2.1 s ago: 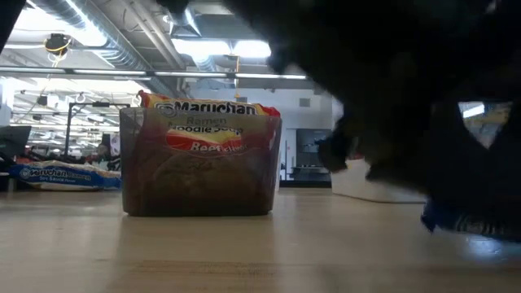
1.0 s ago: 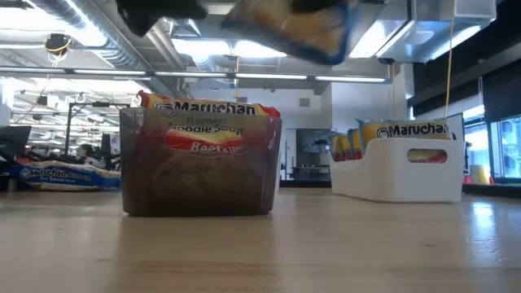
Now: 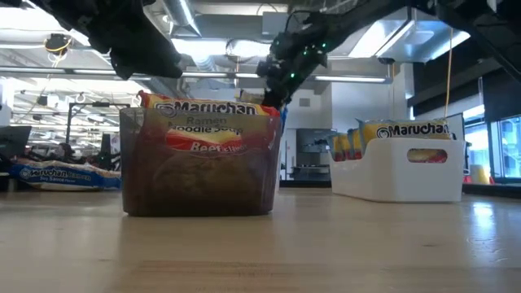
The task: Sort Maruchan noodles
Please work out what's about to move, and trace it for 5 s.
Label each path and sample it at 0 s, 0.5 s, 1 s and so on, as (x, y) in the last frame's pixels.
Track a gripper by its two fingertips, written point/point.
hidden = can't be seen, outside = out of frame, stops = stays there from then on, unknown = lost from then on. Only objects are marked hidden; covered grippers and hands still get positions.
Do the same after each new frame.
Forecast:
robot's left gripper: (183, 74)/(182, 62) (183, 74)/(182, 62) (183, 74)/(182, 62) (183, 74)/(182, 62) (183, 73)/(182, 62) (184, 73)/(184, 61) (187, 59)/(186, 42) (53, 6)/outside outside outside outside
robot's right gripper: (255, 109)/(256, 109) (252, 138)/(253, 138) (252, 153)/(252, 153) (255, 156)/(256, 154) (256, 147)/(258, 144) (259, 113)/(260, 111) (302, 9)/(287, 31) (449, 38)/(400, 63) outside/(507, 124) outside/(519, 167) outside/(512, 156)

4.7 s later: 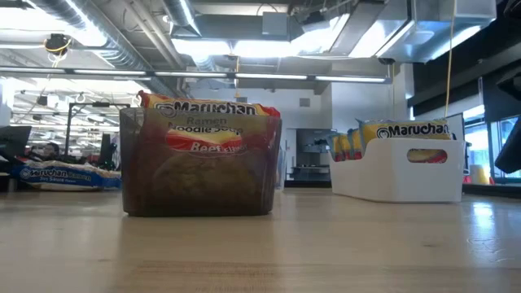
blue soy sauce ramen packet: hidden hidden (135, 208) (191, 220) (191, 220) (258, 220) (326, 220) (310, 161) (295, 103) (282, 61) (270, 82)
translucent bin of red beef ramen packets: (200, 159) (200, 159) (209, 159) (221, 160) stops
robot's left gripper: outside outside (158, 188)/(146, 165) (162, 159)/(144, 128) (97, 191)/(67, 181) (117, 239)/(92, 243) (181, 230)/(171, 222) (53, 109)/outside (83, 41)/outside (165, 82)/(148, 56) (195, 77)/(186, 56)
robot's right gripper: outside/(510, 161) outside/(510, 155) (443, 86)/(432, 144) (353, 114)/(370, 193) (323, 144)/(359, 233) (234, 140)/(288, 229) (233, 143)/(277, 220) (258, 155)/(265, 177) outside/(288, 7) (273, 56)/(274, 57) (266, 71)/(267, 69)

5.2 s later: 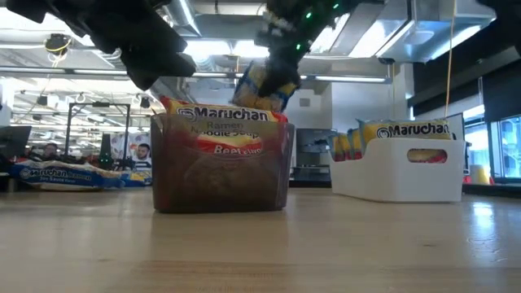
blue soy sauce ramen packet: (65, 176) (65, 176) (65, 176) (65, 176) (65, 176) (65, 176) (65, 176) (65, 176) (62, 177) (43, 183) (24, 194)
robot's left gripper: (195, 73)/(188, 52) (200, 73)/(193, 54) (200, 73)/(193, 54) (199, 72)/(192, 53) (199, 72)/(192, 53) (199, 74)/(194, 53) (164, 73)/(170, 65) (94, 138)/(101, 139) (79, 161)/(86, 164) (60, 172)/(64, 173) outside
robot's right gripper: (259, 85)/(259, 82) (259, 133)/(258, 130) (257, 147)/(255, 145) (261, 151)/(257, 145) (259, 144)/(257, 137) (271, 110)/(269, 105) (363, 77)/(350, 87) (492, 158)/(472, 159) outside outside outside

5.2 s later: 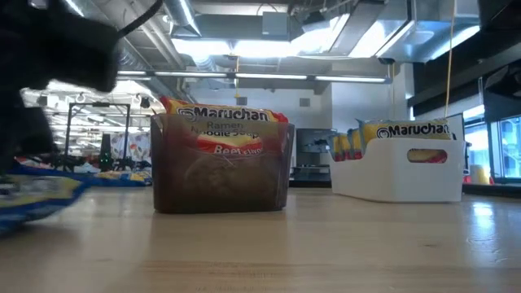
blue soy sauce ramen packet: (16, 198) (159, 208) (167, 210) (167, 210) (270, 205) (353, 200) (353, 200) (371, 201) (401, 201) (417, 199) (407, 178)
robot's left gripper: outside (281, 183)/(293, 169) (333, 65)/(346, 46) outside (277, 201)/(292, 173) (281, 1)/outside (248, 195)/(253, 179) (285, 258)/(299, 262) (295, 252)/(309, 257) (303, 242)/(319, 245) (278, 256)/(289, 262)
robot's right gripper: outside outside outside/(499, 108) outside/(428, 138) outside/(493, 125) (485, 78)/(439, 113) (340, 148)/(348, 173) (339, 174)/(346, 212) (357, 83)/(348, 170) (367, 84)/(351, 177) (352, 110)/(343, 146)

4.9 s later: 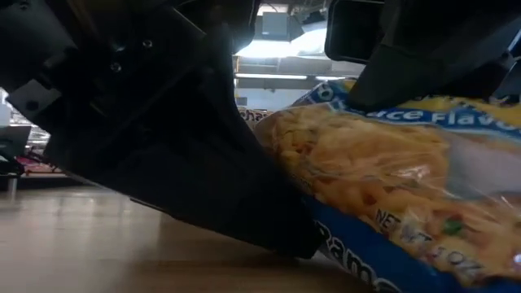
blue soy sauce ramen packet: (411, 194) (391, 115) (335, 34) (288, 46) (266, 79) hidden hidden hidden hidden hidden hidden
robot's left gripper: (300, 250)/(315, 254) (18, 171)/outside (87, 67)/(68, 45) (133, 59)/(127, 48) (140, 77)/(136, 68) (142, 72)/(138, 62) (143, 72)/(139, 62) (143, 71)/(140, 61) (144, 66)/(140, 56) (145, 66)/(141, 56) (165, 73)/(164, 66)
robot's right gripper: (351, 105)/(341, 151) (375, 86)/(363, 109) outside (275, 22)/(275, 23) (259, 64)/(259, 64) (257, 115)/(257, 115) (259, 142)/(258, 141) (251, 140)/(251, 139) (255, 150)/(254, 145) (253, 142)/(252, 136) (270, 90)/(269, 95)

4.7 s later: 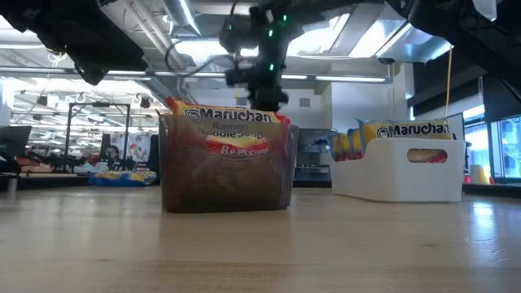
blue soy sauce ramen packet: (122, 178) (122, 178) (122, 178) (122, 178) (116, 179) (102, 180) (88, 181) (65, 187) (55, 189) stops
robot's left gripper: (148, 66)/(145, 57) (178, 78)/(178, 72) (165, 102)/(169, 101) (136, 140)/(142, 141) (126, 169)/(131, 171) (114, 176)/(119, 178) (92, 181)/(98, 184) (38, 175)/(39, 174) outside (74, 124)/(72, 119) (18, 179)/(17, 179)
robot's right gripper: (257, 129)/(255, 124) (283, 73)/(280, 81) (331, 85)/(328, 92) (348, 48)/(346, 58) (351, 58)/(347, 69) (347, 55)/(343, 66) (361, 28)/(350, 43) outside/(388, 3) outside outside outside

